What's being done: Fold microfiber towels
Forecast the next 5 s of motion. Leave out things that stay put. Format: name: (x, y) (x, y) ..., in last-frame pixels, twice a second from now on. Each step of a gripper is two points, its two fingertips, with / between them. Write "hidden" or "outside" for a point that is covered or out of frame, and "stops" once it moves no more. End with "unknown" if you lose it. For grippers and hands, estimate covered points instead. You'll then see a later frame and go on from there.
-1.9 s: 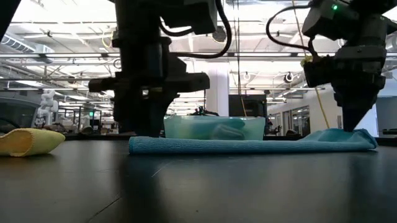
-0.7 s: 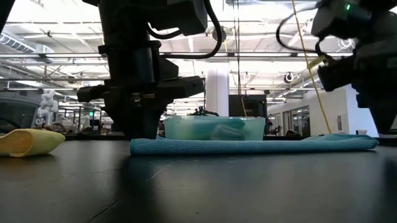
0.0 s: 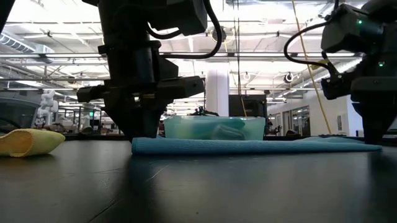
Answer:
robot's left gripper: (136, 155)/(144, 157) (136, 155)/(145, 157) (139, 153)/(147, 154) (169, 120)/(176, 120) (184, 118)/(191, 118) (185, 118)/(193, 117) (185, 117)/(193, 117) (186, 117)/(193, 117) (184, 124)/(191, 123) (159, 143)/(166, 143) (160, 151)/(169, 150)
robot's right gripper: (375, 149)/(375, 149) (393, 153)/(393, 153) (334, 107)/(334, 107) (311, 105)/(311, 105) (302, 111)/(302, 111) (303, 112)/(303, 112) (303, 112)/(303, 112) (307, 112)/(307, 112) (310, 114)/(310, 114) (309, 106)/(309, 106) (290, 81)/(290, 81)

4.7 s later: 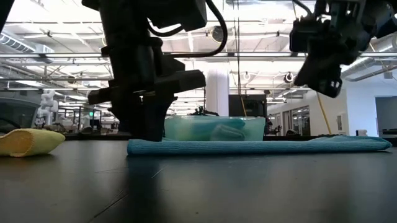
robot's left gripper: (147, 150)/(154, 151) (174, 148)/(185, 145) (183, 141)/(194, 136) (200, 133)/(210, 129) (204, 133)/(213, 129) (204, 132)/(213, 129) stops
robot's right gripper: (296, 84)/(296, 84) (290, 81)/(290, 81) (300, 93)/(300, 93) (346, 128)/(346, 128) (329, 122)/(329, 122) (309, 110)/(309, 110) (273, 81)/(273, 81) (273, 81)/(273, 82) (293, 89)/(296, 98) (350, 116)/(355, 121) (362, 142)/(368, 146)

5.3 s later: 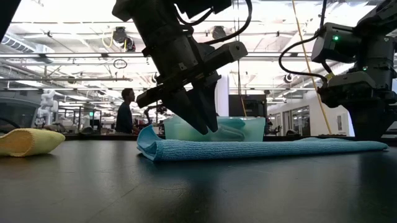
blue microfiber towel: (256, 147) (256, 147) (255, 147) (252, 147) (248, 147) (244, 147) (243, 147) (247, 146) (266, 146) (270, 142) (269, 137)
robot's left gripper: (207, 132)/(215, 129) (207, 132)/(215, 129) (207, 132)/(215, 129) (208, 131)/(216, 129) (208, 131)/(216, 129) (208, 131)/(216, 129) (208, 131)/(216, 129) (208, 131)/(216, 129) (200, 127)/(207, 125) (193, 119)/(200, 117) (161, 102)/(168, 101)
robot's right gripper: (366, 146)/(373, 149) (359, 126)/(367, 132) (383, 142)/(394, 146) (383, 150)/(394, 155) (361, 141)/(371, 147) (353, 141)/(360, 145) (359, 148)/(359, 148) (350, 128)/(350, 128) (369, 123)/(369, 123) (349, 108)/(349, 108) (309, 105)/(309, 105)

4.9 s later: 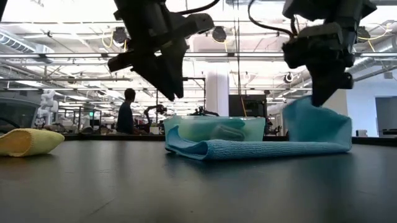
blue microfiber towel: (270, 139) (265, 130) (253, 123) (246, 131) (243, 137) (243, 139) stops
robot's left gripper: (173, 102)/(180, 100) (135, 102)/(142, 102) (131, 101)/(139, 101) (131, 101)/(139, 101) (135, 101)/(143, 100) (194, 111)/(203, 106) (163, 130)/(172, 128) (141, 132)/(150, 132) (166, 125)/(176, 122) (150, 127)/(160, 126) (163, 103)/(173, 100)
robot's right gripper: (318, 106)/(318, 106) (280, 93)/(280, 93) (245, 74)/(245, 74) (213, 96)/(213, 97) (202, 57)/(199, 86) (254, 67)/(249, 82) (303, 133)/(302, 134) (304, 124)/(304, 124) (292, 90)/(292, 91) (290, 92)/(290, 93) (290, 93)/(290, 93)

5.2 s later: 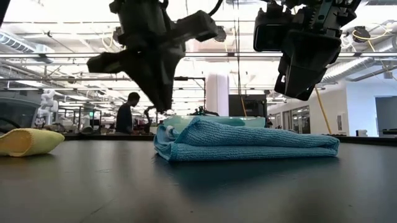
robot's left gripper: (162, 109)/(168, 108) (180, 113)/(186, 110) (175, 124)/(184, 122) (174, 130)/(183, 129) (162, 135)/(170, 135) (177, 136)/(186, 135) (176, 130)/(177, 129) (165, 130)/(165, 130) (159, 132)/(160, 132) (157, 133)/(169, 132) (153, 127)/(165, 126)
robot's right gripper: (290, 93)/(290, 93) (290, 93)/(290, 93) (291, 94)/(291, 95) (292, 95)/(292, 95) (293, 95)/(292, 95) (293, 95)/(292, 95) (294, 96)/(294, 96) (307, 123)/(307, 123) (316, 141)/(316, 141) stops

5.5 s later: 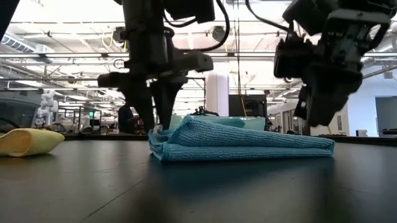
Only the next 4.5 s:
blue microfiber towel: (239, 142) (242, 142) (242, 142) (242, 142) (241, 142) (241, 142) (239, 142) (238, 141) (229, 135) (217, 128)
robot's left gripper: (153, 129)/(165, 128) (159, 152)/(173, 150) (158, 152)/(172, 150) (158, 152)/(172, 150) (158, 153)/(172, 151) (158, 153)/(171, 151) (158, 153)/(171, 151) (167, 151)/(169, 151) (174, 146)/(174, 146) (182, 98)/(183, 97)
robot's right gripper: (311, 124)/(311, 124) (315, 129)/(315, 130) (303, 129)/(302, 137) (293, 141)/(293, 154) (321, 136)/(322, 151) (301, 128)/(302, 143) (290, 139)/(293, 151) (292, 148)/(293, 149) (272, 129)/(272, 129) (244, 70)/(244, 70)

